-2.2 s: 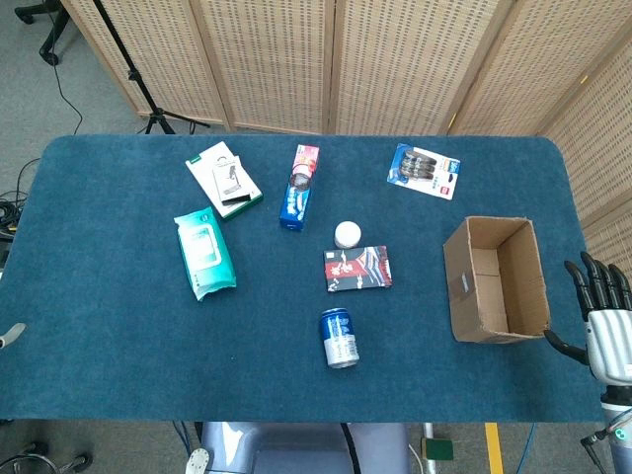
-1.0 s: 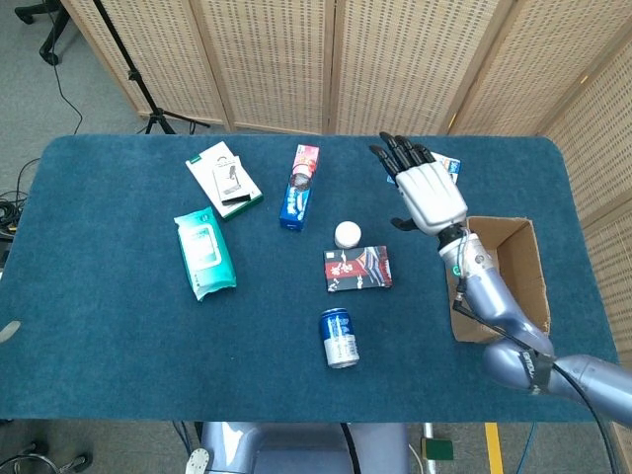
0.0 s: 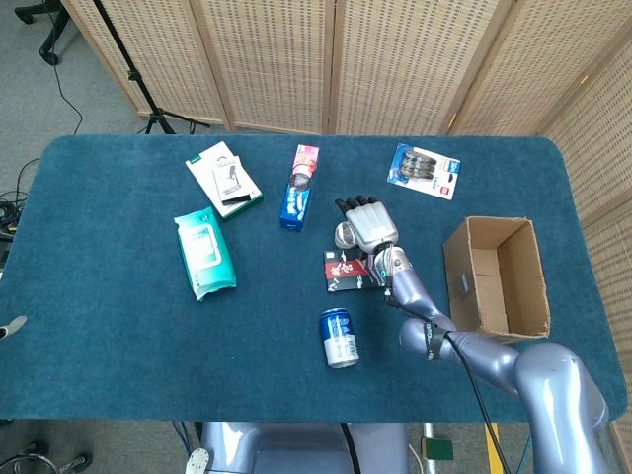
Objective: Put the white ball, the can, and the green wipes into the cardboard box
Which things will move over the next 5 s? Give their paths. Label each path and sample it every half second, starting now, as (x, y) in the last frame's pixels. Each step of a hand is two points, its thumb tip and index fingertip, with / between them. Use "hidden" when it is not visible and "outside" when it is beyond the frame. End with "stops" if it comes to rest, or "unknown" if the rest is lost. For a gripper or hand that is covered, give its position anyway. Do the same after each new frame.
white ball: (348, 235) (347, 234) (341, 229) (360, 211) (442, 218) (506, 258) (484, 282) hidden (470, 293) stops
right robot hand: (348, 247)/(337, 200) (344, 252)/(333, 203) (340, 245)/(329, 209) (363, 229)/(351, 191) (445, 236)/(433, 199) (505, 277)/(496, 241) (512, 295)/(497, 238) (494, 317)/(462, 255) (421, 337)/(389, 315) (361, 351)/(337, 355) (348, 346)/(316, 354)

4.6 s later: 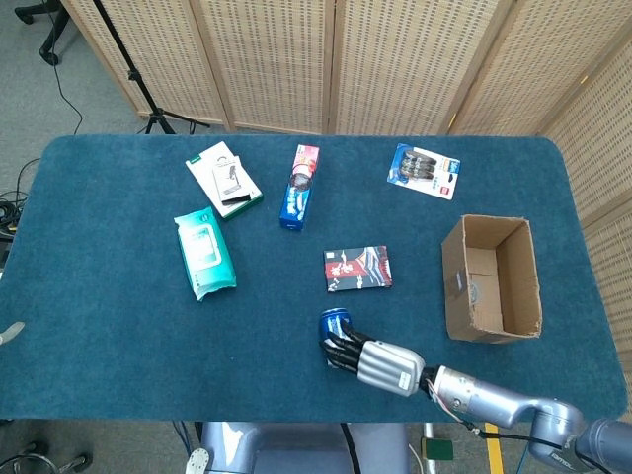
blue and white can: (339, 338) (340, 338) (346, 339) (350, 335) (403, 294) (467, 259) (492, 248) (473, 259) stops
left robot hand: (24, 323)/(0, 250) (24, 323)/(0, 250) (24, 323)/(0, 250) (24, 323)/(0, 250) (28, 324)/(0, 251) (32, 325)/(0, 252) (35, 325)/(0, 252) (36, 325)/(0, 252) (36, 322)/(0, 249) (65, 301)/(61, 230) (143, 265)/(180, 214)
right robot hand: (350, 354)/(328, 361) (348, 344)/(313, 352) (356, 341)/(324, 353) (365, 335)/(327, 353) (424, 296)/(374, 316) (486, 262)/(435, 276) (506, 252)/(460, 261) (486, 217)/(444, 234) (515, 208)/(461, 227) (552, 290)/(570, 234) (568, 304)/(619, 237)

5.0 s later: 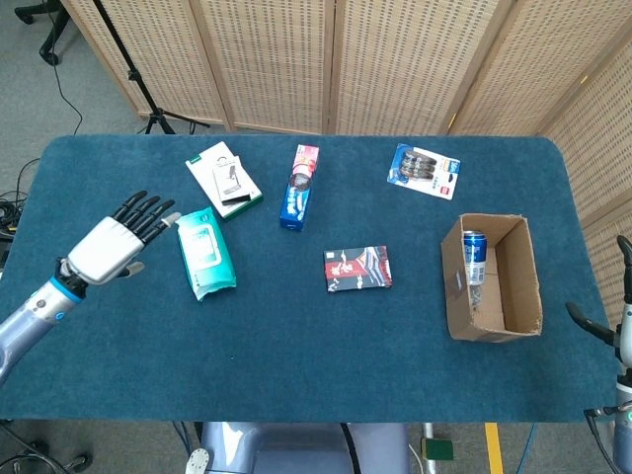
green pack of wipes: (205, 253) (205, 253) (205, 254) (203, 258) (223, 263) (285, 293) (315, 306) (321, 323) stops
left robot hand: (143, 265)/(180, 214) (180, 268)/(216, 233) (197, 270)/(241, 243) (198, 276)/(235, 257) (216, 284)/(251, 268) (276, 316)/(316, 301) (307, 330)/(348, 308) (320, 344)/(365, 302) (287, 307)/(328, 255) (216, 263)/(240, 200) (102, 276)/(83, 202)
right robot hand: (568, 304)/(619, 237) (564, 300)/(612, 233) (567, 297)/(617, 231) (569, 298)/(621, 231) (571, 299)/(625, 232) (577, 298)/(630, 232) (579, 298)/(630, 232) (579, 299)/(630, 233) (569, 303)/(620, 235) (554, 308)/(599, 237) (464, 327)/(461, 259)

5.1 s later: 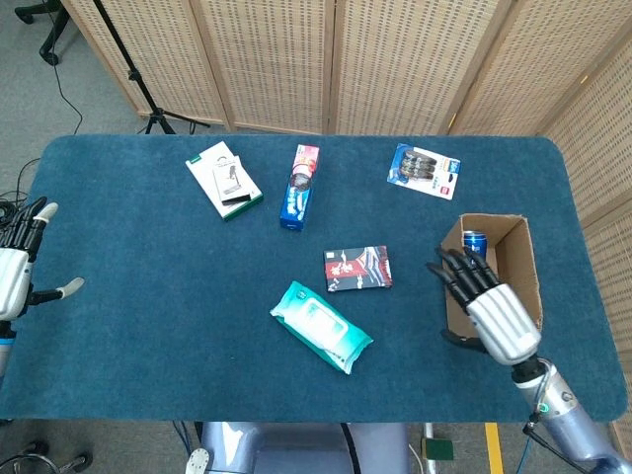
green pack of wipes: (322, 327) (322, 327) (322, 327) (323, 320) (324, 317) (312, 317) (318, 260) (453, 199) (486, 230) (496, 247) (494, 266)
left robot hand: (83, 280)/(55, 204) (64, 276)/(26, 199) (56, 274)/(14, 196) (55, 273)/(14, 195) (57, 273)/(15, 195) (58, 274)/(18, 196) (61, 277)/(24, 199) (61, 282)/(26, 201) (64, 288)/(32, 207) stops
right robot hand: (442, 332)/(429, 265) (344, 350)/(316, 305) (310, 352)/(277, 318) (319, 343)/(289, 298) (331, 340)/(298, 286) (320, 338)/(292, 291) (327, 285)/(310, 227) (446, 221)/(471, 161) (475, 249)/(505, 195) (487, 266)/(513, 212) (487, 278)/(518, 215)

